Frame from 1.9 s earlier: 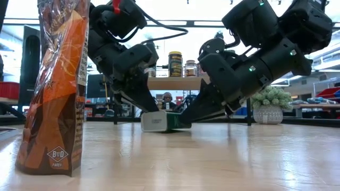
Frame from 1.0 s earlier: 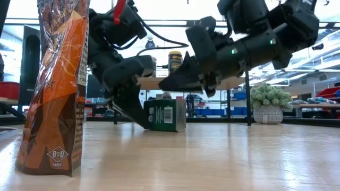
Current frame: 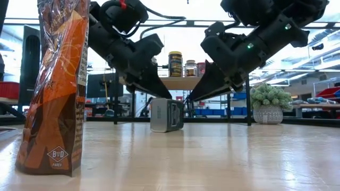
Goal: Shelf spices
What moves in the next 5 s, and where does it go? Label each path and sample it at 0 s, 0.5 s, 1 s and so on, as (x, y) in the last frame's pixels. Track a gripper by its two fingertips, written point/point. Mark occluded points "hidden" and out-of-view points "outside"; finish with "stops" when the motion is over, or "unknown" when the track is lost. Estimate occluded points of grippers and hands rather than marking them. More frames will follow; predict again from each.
robot's left gripper: (170, 98)/(170, 98) (175, 93)/(175, 93) (181, 76)/(181, 76) (198, 51)/(201, 46) (201, 46)/(208, 33) (169, 75)/(179, 66) (189, 57)/(197, 48) (195, 50)/(203, 40) (187, 59)/(196, 49) (185, 62)/(198, 46) (162, 85)/(177, 75)
robot's right gripper: (190, 99)/(193, 100) (195, 80)/(197, 82) (239, 79)/(242, 80) (253, 88)/(255, 89) stops

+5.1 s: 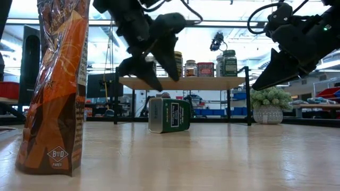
green spice tin: (169, 115) (170, 115) (170, 114) (188, 70) (207, 24) (201, 14) (201, 4) stops
robot's left gripper: (161, 89)/(176, 80) (159, 113)/(175, 106) (163, 112)/(170, 109) (186, 77)/(191, 73) (199, 28)/(203, 23) (196, 15)/(197, 7) (197, 7)/outside (197, 7)/outside (197, 8)/outside stops
robot's right gripper: (253, 89)/(255, 89) (253, 89)/(255, 89) (252, 88)/(254, 89) (250, 75)/(252, 77) (255, 49)/(255, 53) (248, 28)/(249, 33) (225, 4)/(225, 17) outside/(221, 9) outside/(217, 8) outside/(212, 8) outside/(211, 2)

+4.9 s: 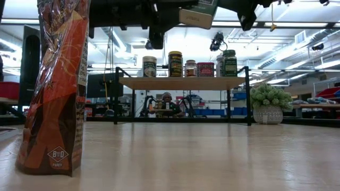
green spice tin: (199, 5) (199, 4) (199, 3) (201, 8) (207, 17) (217, 29) (219, 42) (212, 55) (207, 66) stops
robot's left gripper: (196, 10)/outside (197, 9)/outside (196, 11)/outside (196, 17)/outside (195, 20)/(196, 3) (193, 24)/(190, 4) (192, 30)/(190, 11) stops
robot's right gripper: outside/(212, 2) outside/(211, 1) outside outside outside/(215, 8) (227, 4)/(225, 14) (222, 29)/(223, 32) (208, 55)/(212, 56) (207, 57)/(212, 59) (208, 50)/(215, 53) (214, 42)/(217, 45)

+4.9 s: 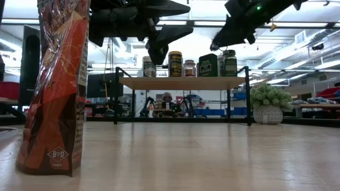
robot's left gripper: (192, 31)/(189, 12) (192, 33)/(190, 15) (191, 37)/(189, 19) (191, 37)/(189, 19) (191, 37)/(190, 20) (191, 37)/(190, 20) (191, 37)/(190, 20) (191, 41)/(190, 24) (168, 29)/(169, 16) (122, 33)/(118, 18) (104, 23)/(96, 2)
robot's right gripper: (213, 42)/(218, 46) (210, 57)/(210, 57) (210, 59)/(210, 59) (214, 62)/(214, 62) (212, 59)/(212, 59) (213, 60)/(213, 60) (213, 59)/(213, 59) (210, 38)/(210, 38) (228, 32)/(228, 32) (228, 8)/(228, 8) outside

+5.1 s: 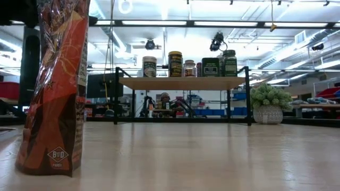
orange taco mix pouch: (57, 85) (58, 85) (58, 85) (58, 85) (58, 85) (85, 81) (161, 41) (200, 39) (188, 39) (181, 39) (179, 41)
robot's left gripper: (98, 21)/outside (86, 35)/(76, 11) (91, 24)/(81, 4) (88, 23)/outside (87, 25)/(74, 1) (86, 25)/(72, 0) (109, 34)/(105, 18) (148, 40)/(147, 28) (170, 22)/(171, 9) (176, 26)/(177, 13) (181, 22)/(181, 17)
robot's right gripper: outside outside outside outside outside/(93, 1) (101, 28)/(103, 29) (182, 19)/(182, 19) (220, 23)/(220, 23) (199, 27)/(199, 27) (189, 25)/(189, 25) (190, 31)/(190, 31)

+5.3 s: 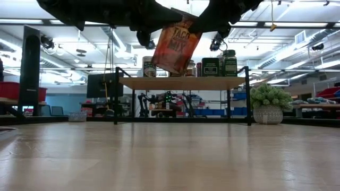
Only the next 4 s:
orange taco mix pouch: (178, 42) (177, 50) (162, 52) (143, 53) (142, 58) (144, 61) stops
robot's left gripper: (181, 19)/(181, 19) (181, 25)/(181, 25) (155, 26)/(155, 26) (139, 37)/(139, 37) (141, 47)/(141, 47) (142, 52)/(142, 52) (141, 52)/(142, 52) (141, 46)/(142, 45) (137, 35)/(138, 34)
robot's right gripper: (189, 31)/(189, 32) (190, 27)/(190, 32) (209, 12)/(208, 24) (210, 34)/(210, 45) (207, 34)/(207, 43) stops

